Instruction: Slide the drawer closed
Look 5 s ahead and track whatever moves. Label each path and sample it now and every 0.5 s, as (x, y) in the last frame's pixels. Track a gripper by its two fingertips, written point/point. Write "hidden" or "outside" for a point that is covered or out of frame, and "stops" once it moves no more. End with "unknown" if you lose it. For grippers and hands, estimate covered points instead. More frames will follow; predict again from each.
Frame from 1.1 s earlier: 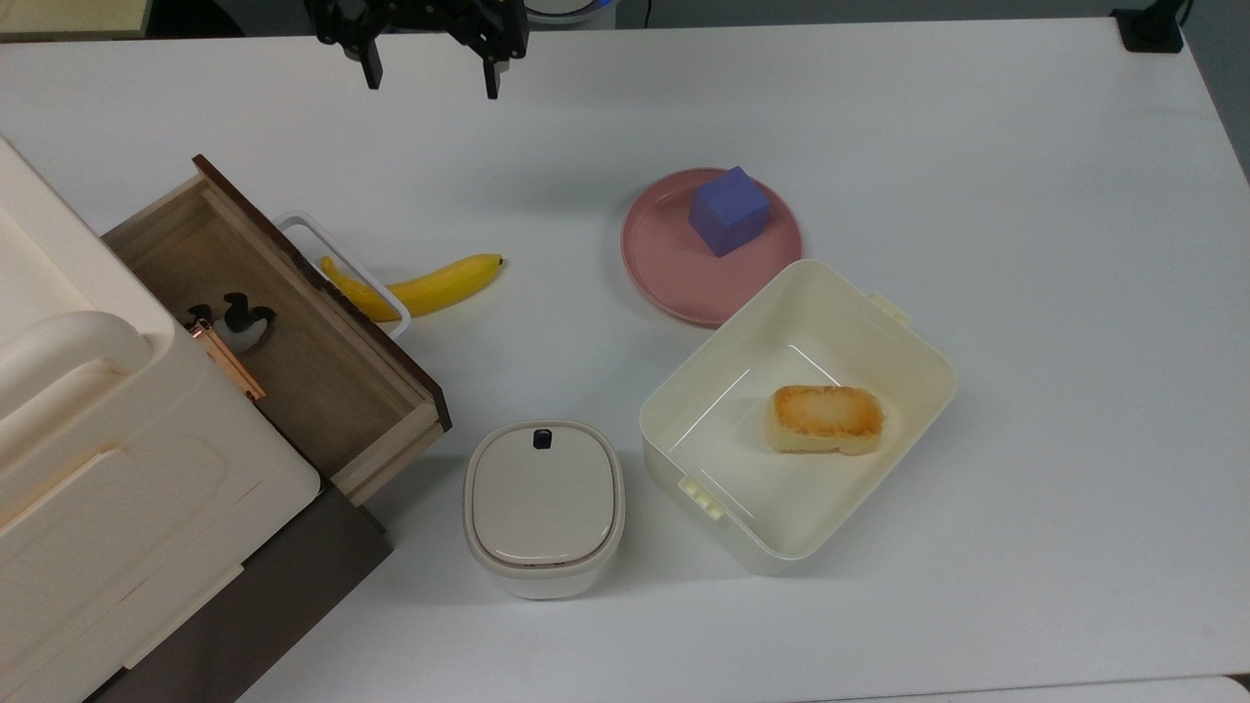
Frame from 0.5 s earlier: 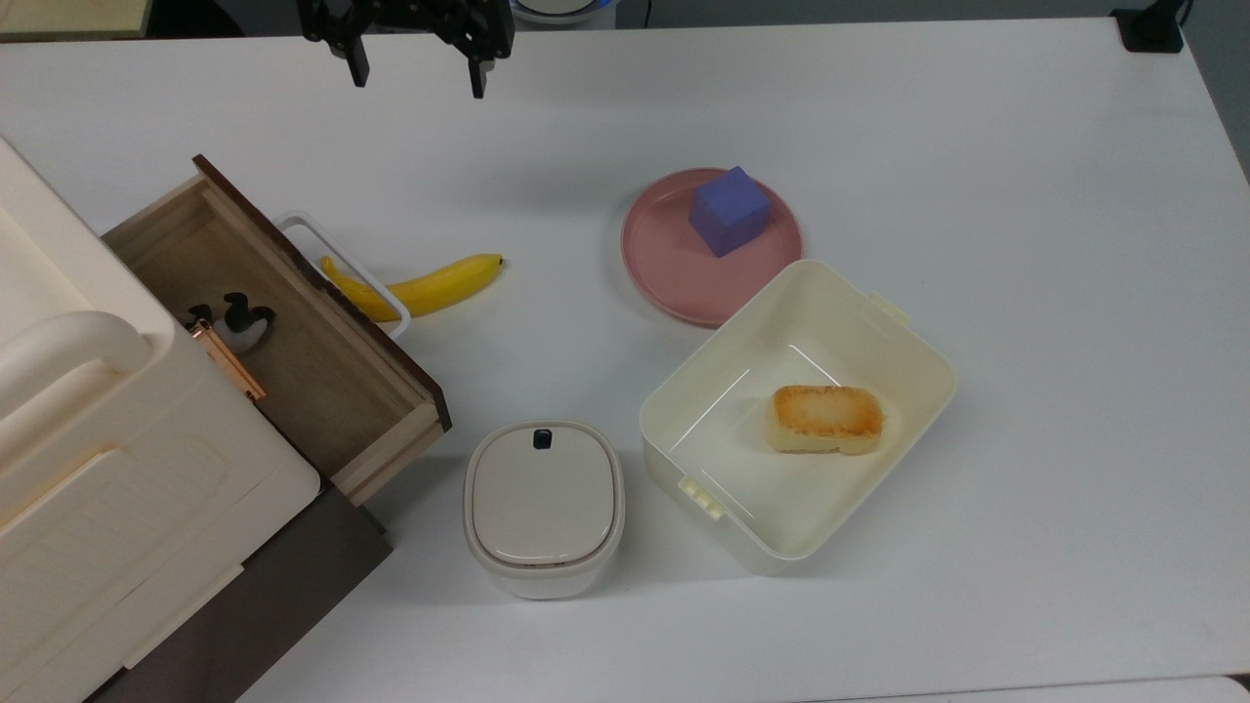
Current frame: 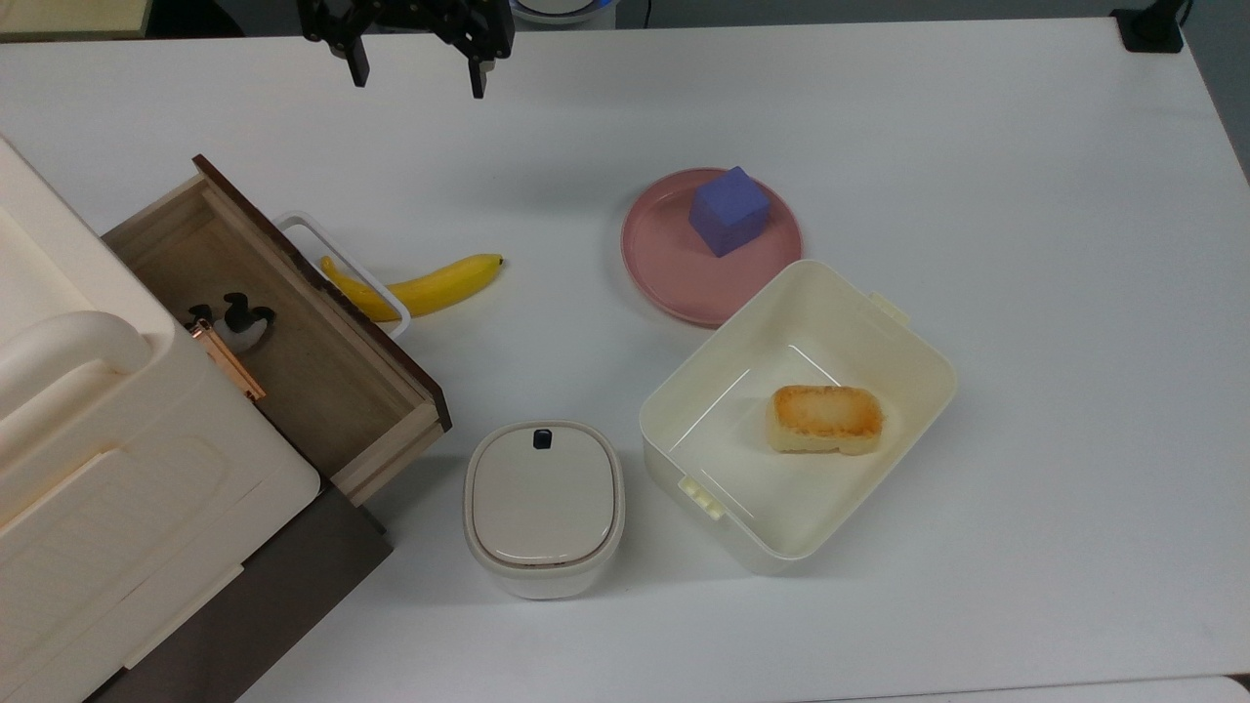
wooden drawer with white handle: (262, 340) (262, 340) (262, 340) (262, 340) (262, 340) (262, 340) (245, 347) (237, 355) (236, 355) (229, 361) (204, 378)
gripper: (368, 80)/(474, 91) (368, 80)/(474, 91) (396, 93)/(456, 98) (420, 88)/(444, 95) (383, 126)/(403, 138) (345, 217)/(365, 232) (320, 273)/(339, 291) (304, 255)/(323, 272) (381, 246)/(404, 262) (365, 277)/(386, 293) (308, 296)/(327, 313)

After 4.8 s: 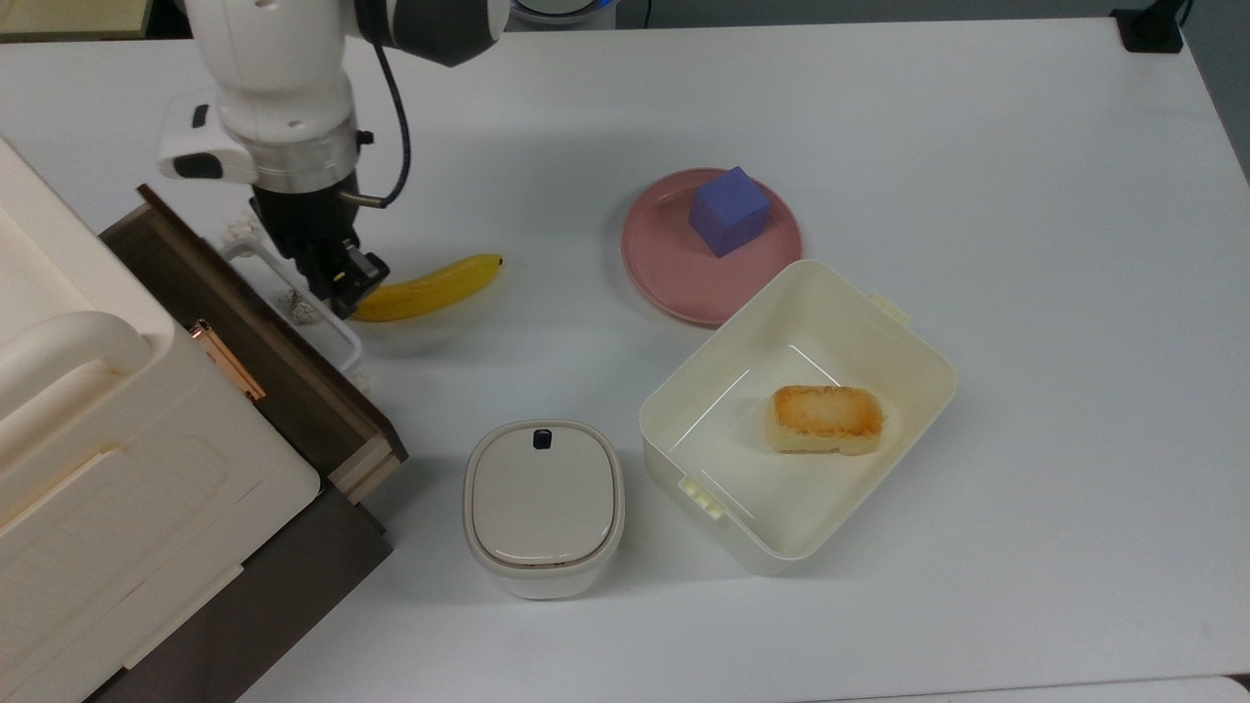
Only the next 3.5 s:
wooden drawer with white handle: (211, 373) (190, 389) (169, 405) (158, 414) stops
gripper: (326, 295)/(346, 311) (299, 296)/(318, 313) (276, 319)/(295, 336) (267, 333)/(286, 351) (290, 280)/(316, 296) (373, 173)/(427, 184) (385, 92)/(489, 95) (409, 71)/(514, 68)

